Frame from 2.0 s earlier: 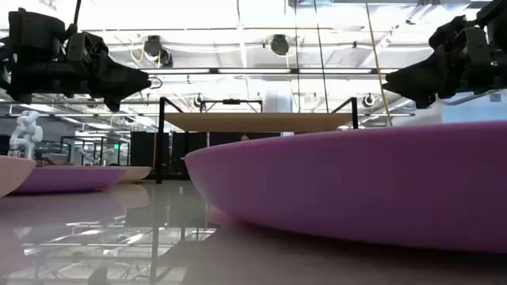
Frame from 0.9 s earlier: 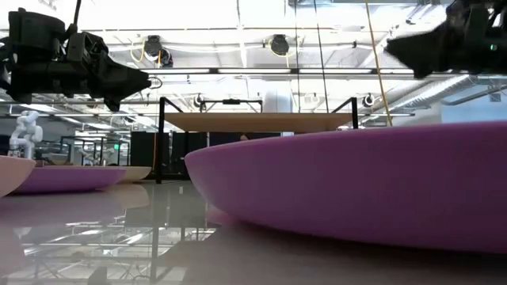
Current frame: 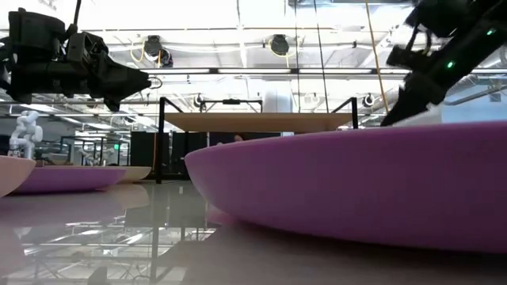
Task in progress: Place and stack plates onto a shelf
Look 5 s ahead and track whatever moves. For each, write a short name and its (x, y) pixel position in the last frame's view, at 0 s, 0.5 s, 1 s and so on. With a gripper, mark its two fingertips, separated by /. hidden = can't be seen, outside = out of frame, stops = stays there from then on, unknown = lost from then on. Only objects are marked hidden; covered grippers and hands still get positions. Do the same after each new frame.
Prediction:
pink plate: hidden hidden hidden hidden (323, 78) (319, 83) (311, 93) (304, 102) (301, 106) stops
robot's right gripper: (382, 125)/(383, 124) (395, 167)/(397, 164) (402, 178)/(403, 176) (385, 150)/(385, 150) (341, 64)/(341, 64) (297, 86)/(297, 86) (295, 103)/(296, 102) (295, 58)/(297, 59) (330, 29)/(328, 32) (336, 31)/(335, 35) (336, 30)/(335, 34)

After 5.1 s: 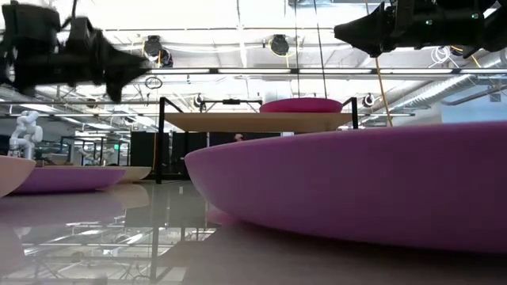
beige plate: (110, 174) (110, 174) (110, 174) (111, 155) (112, 122) (132, 94) (225, 79) (300, 74) (300, 94) (298, 101) (298, 101)
robot's left gripper: (153, 60)/(150, 52) (149, 83)/(151, 80) (122, 156)/(127, 156) (114, 175)/(119, 177) (128, 156)/(128, 156) (158, 71)/(158, 71) (257, 37)/(257, 37) (298, 76)/(298, 76) (295, 80)/(295, 83) (278, 34)/(282, 37) (245, 7)/(250, 1)
robot's right gripper: (336, 29)/(335, 34) (336, 31)/(335, 36) (336, 35)/(335, 40) (336, 37)/(335, 41) (336, 37)/(335, 42) (336, 38)/(335, 43) (357, 14)/(357, 20) (362, 19)/(361, 25) (362, 18)/(361, 24) (362, 22)/(361, 28) (358, 32)/(357, 38)

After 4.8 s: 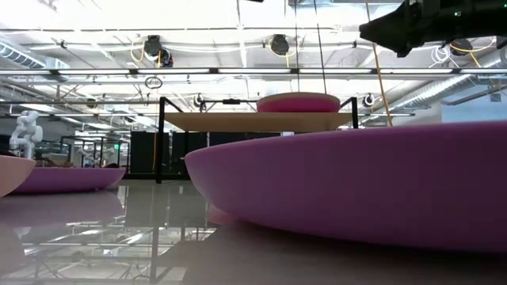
robot's left gripper: outside (227, 16)/(232, 9) (226, 18)/(231, 9) (226, 22)/(231, 13) (226, 24)/(231, 13) (226, 25)/(231, 16) stops
robot's right gripper: (360, 30)/(359, 35) (349, 37)/(346, 43) (325, 64)/(321, 68) (365, 112)/(353, 112) (428, 142)/(412, 142) (435, 156)/(421, 158) (432, 171)/(420, 172) (417, 160)/(406, 161) (419, 175)/(412, 175) (406, 143)/(406, 143) (325, 42)/(325, 42)

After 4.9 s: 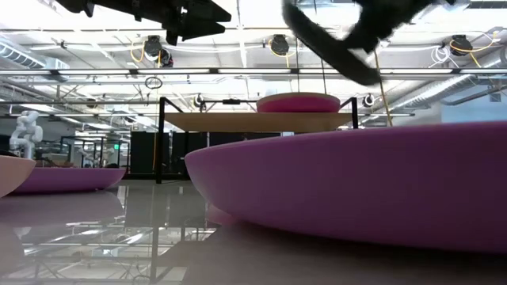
dark green plate: (331, 43) (286, 71) (295, 97) (299, 98) stops
pink plate: (301, 197) (301, 197) (301, 197) (301, 197) (301, 197) (301, 197) (301, 197) (294, 173) (284, 93) (288, 37) (295, 74)
robot's left gripper: (226, 28)/(231, 18) (226, 28)/(231, 18) (225, 29)/(231, 19) (223, 39)/(228, 30) (205, 81)/(207, 76) (190, 119)/(178, 122) (232, 151)/(209, 169) (233, 177)/(221, 188) (250, 82)/(249, 82) (261, 47)/(261, 47) (272, 87)/(271, 87)
robot's right gripper: (336, 50)/(336, 50) (309, 70)/(309, 70) (320, 94)/(320, 94) (319, 56)/(322, 61) (335, 28)/(332, 37) (340, 20)/(335, 30) (342, 21)/(336, 31) (342, 21)/(336, 31) (345, 13)/(339, 23) outside outside/(353, 3)

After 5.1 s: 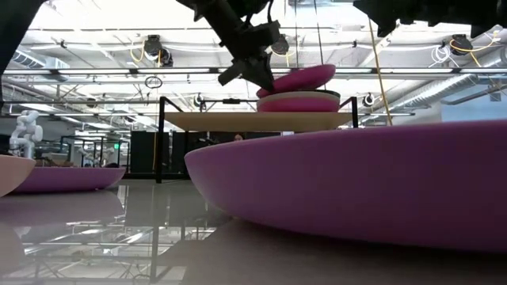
pink plate: (296, 82) (297, 87) (298, 91) stops
robot's left gripper: (275, 88)/(274, 90) (278, 85)/(276, 88) (278, 71)/(275, 78) (256, 1)/(256, 2) outside (199, 14)/(199, 9) (199, 20)/(199, 13) (198, 27)/(198, 20) stops
robot's right gripper: outside/(353, 3) outside/(353, 4) outside/(353, 7) (359, 5)/(352, 17) (354, 23)/(347, 35) (363, 45)/(353, 57) (428, 97)/(408, 108) outside outside outside outside

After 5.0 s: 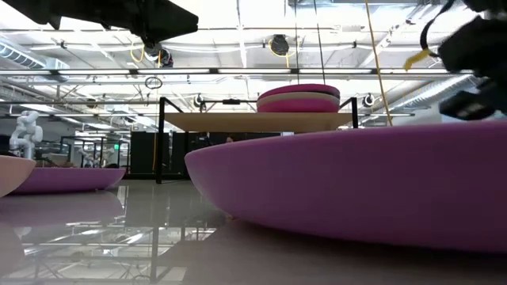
dark green plate: hidden (455, 26) (332, 7) (276, 9) (248, 31) (226, 65) (219, 86) (215, 105) stops
robot's left gripper: (198, 27)/(198, 20) (198, 27)/(198, 20) (199, 5)/outside outside outside outside outside outside outside (180, 60)/(180, 55) (150, 120)/(156, 116)
robot's right gripper: outside (419, 60)/(419, 60) outside (306, 1)/(306, 1) (278, 25)/(278, 25) (252, 63)/(252, 63) (245, 88)/(245, 88) (246, 95)/(247, 96) (248, 84)/(249, 85) (282, 13)/(282, 15) (330, 8)/(329, 9)

